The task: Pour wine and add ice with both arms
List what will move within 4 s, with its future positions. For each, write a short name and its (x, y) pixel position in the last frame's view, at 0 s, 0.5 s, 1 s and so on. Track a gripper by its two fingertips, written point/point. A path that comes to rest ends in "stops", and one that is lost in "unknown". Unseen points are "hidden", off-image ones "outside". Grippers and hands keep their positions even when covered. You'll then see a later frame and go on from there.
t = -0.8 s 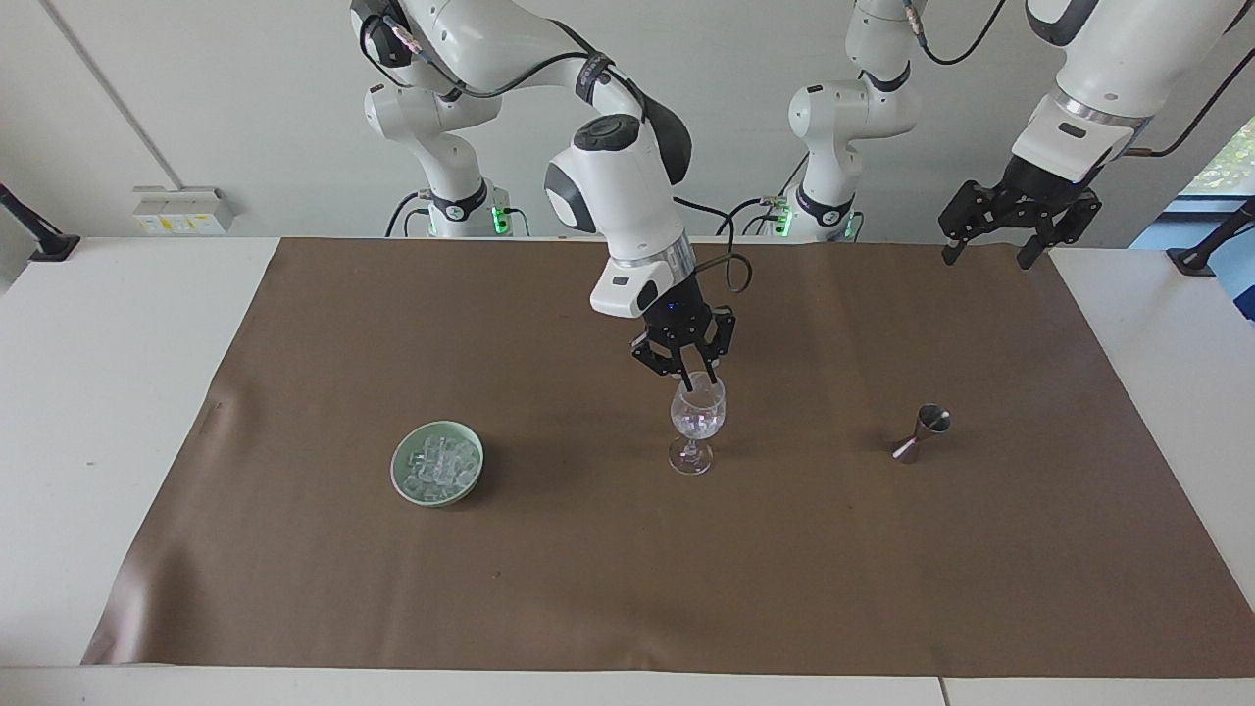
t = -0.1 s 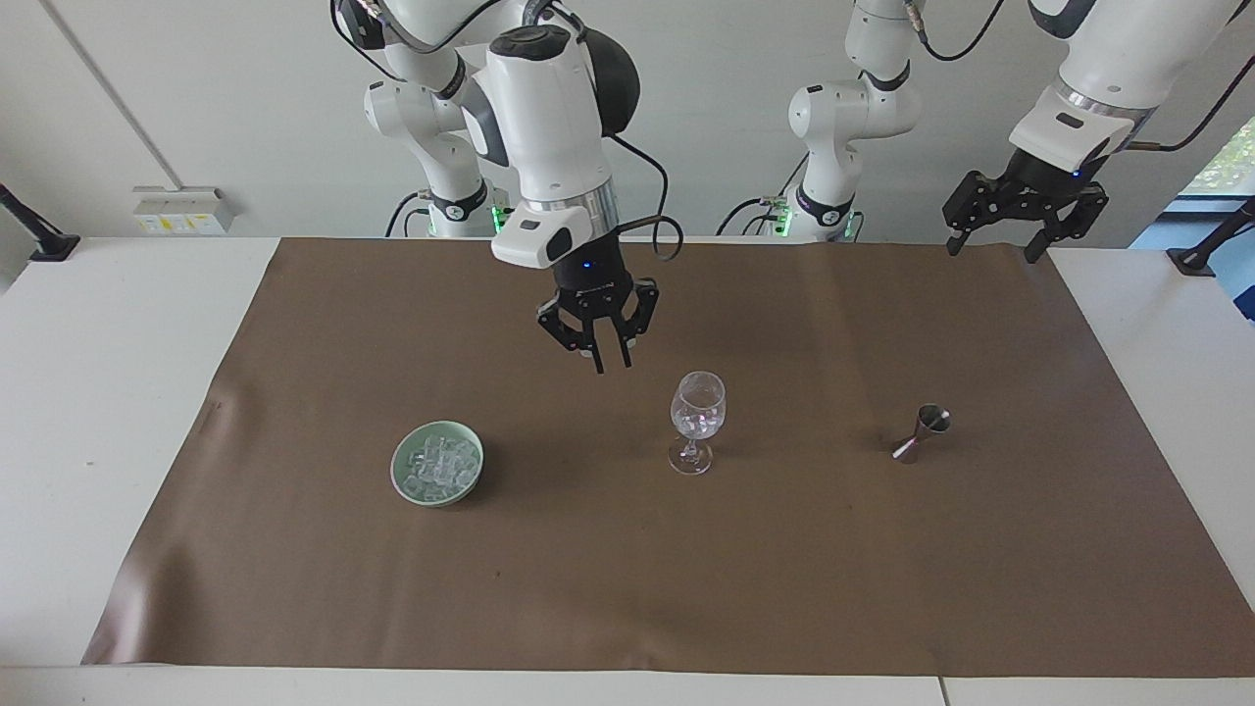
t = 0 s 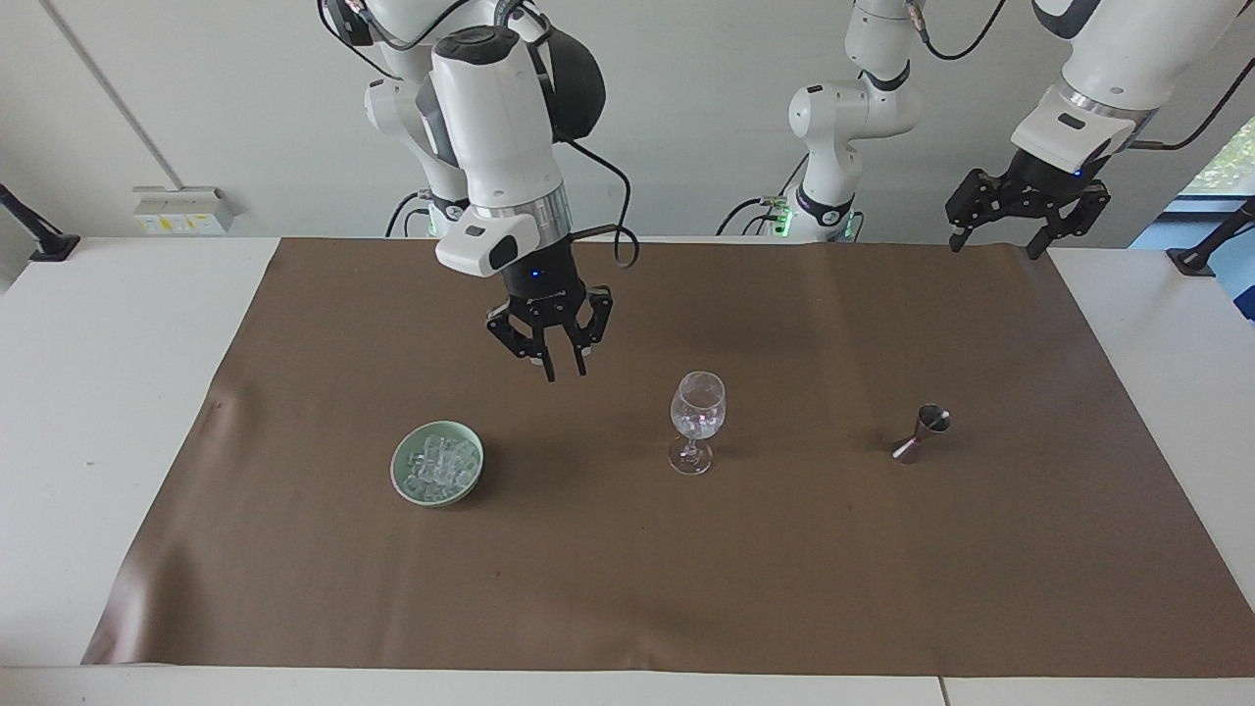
robot's right gripper: (558, 376)/(585, 371) (471, 368)/(534, 361) (331, 322)/(405, 324) (289, 312)/(364, 314) (282, 302)/(359, 302) (275, 302)/(352, 303) (278, 301)/(353, 301) (285, 278)/(356, 279) (284, 279)/(355, 279)

